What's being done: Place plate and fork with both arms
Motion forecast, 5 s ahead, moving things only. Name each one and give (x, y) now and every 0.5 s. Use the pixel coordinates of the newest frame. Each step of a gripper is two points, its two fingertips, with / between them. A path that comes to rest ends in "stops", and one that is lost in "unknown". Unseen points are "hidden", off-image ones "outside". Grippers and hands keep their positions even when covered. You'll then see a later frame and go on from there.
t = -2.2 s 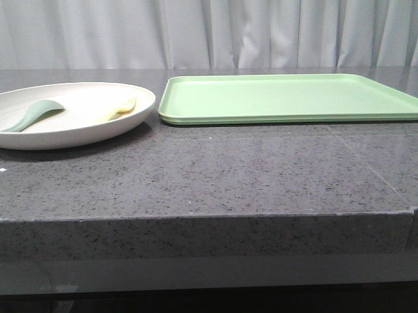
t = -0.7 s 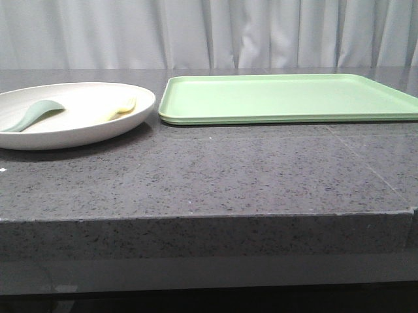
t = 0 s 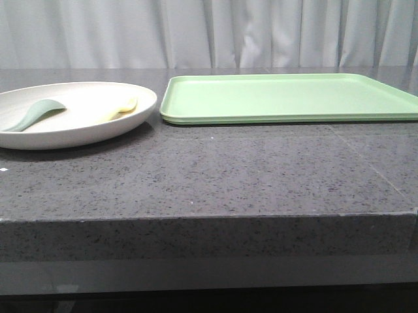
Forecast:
cream plate: (69, 115) (69, 115) (69, 115) (69, 115) (69, 115) (69, 115) (69, 115) (70, 114) (76, 101) (118, 61) (243, 53)
yellow fork: (114, 111) (114, 111) (114, 111) (114, 111) (114, 111) (114, 111) (114, 111) (115, 111) (122, 102) (166, 60) (282, 53)
grey-green spoon: (33, 115) (33, 115) (33, 115) (33, 115) (33, 115) (33, 115) (33, 115) (34, 113) (40, 99) (88, 61) (211, 54)
robot's left gripper: outside outside outside outside outside outside outside outside outside (28, 52)/(29, 51) (184, 58)/(186, 57)

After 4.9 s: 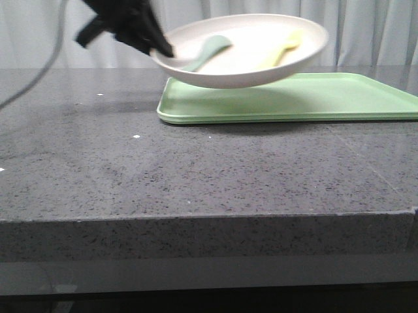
cream plate: (240, 51) (253, 62) (266, 74) (277, 84) (279, 88) stops
yellow fork: (280, 50) (289, 64) (298, 78) (306, 89) (309, 90) stops
grey-green spoon: (208, 52) (222, 61) (236, 71) (247, 79) (248, 86) stops
robot's left gripper: (158, 53)/(160, 52) (211, 74)/(212, 73) (204, 72)/(206, 71) (206, 76)/(214, 69) (184, 58)/(194, 51) outside outside outside outside outside outside
robot's right gripper: outside outside outside outside outside outside outside outside outside outside/(412, 3) (291, 59)/(330, 65)

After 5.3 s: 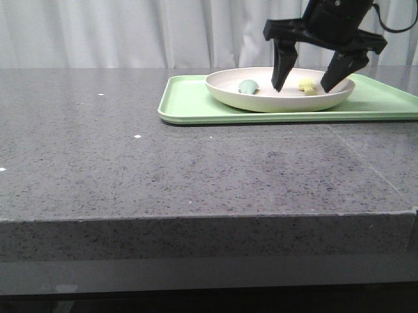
yellow fork: (310, 90) (309, 90) (300, 87) (326, 88) (352, 88) (373, 90) (365, 98) stops
robot's right gripper: (286, 79)/(324, 84) (287, 87)/(319, 90) (300, 88)/(306, 89) (315, 34)/(321, 34) (376, 69)/(382, 69) (371, 87)/(382, 88) (377, 40)/(395, 41) outside outside outside outside

